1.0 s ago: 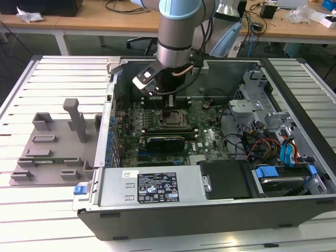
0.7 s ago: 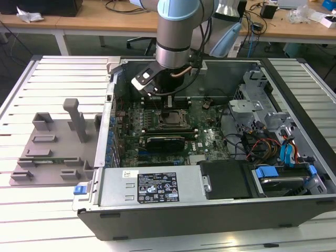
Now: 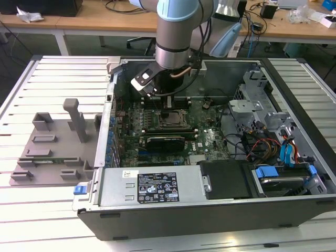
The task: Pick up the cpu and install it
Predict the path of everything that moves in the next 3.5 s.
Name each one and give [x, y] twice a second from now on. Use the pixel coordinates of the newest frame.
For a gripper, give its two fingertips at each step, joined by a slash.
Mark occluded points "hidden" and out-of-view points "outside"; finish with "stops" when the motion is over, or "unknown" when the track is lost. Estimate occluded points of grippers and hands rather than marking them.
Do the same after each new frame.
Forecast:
gripper: [164, 117]/[164, 117] [164, 117]/[164, 117] [168, 115]/[168, 115] [168, 111]/[168, 111] [169, 109]/[169, 109] [169, 106]/[169, 106] [169, 102]/[169, 102] [170, 98]/[170, 98]

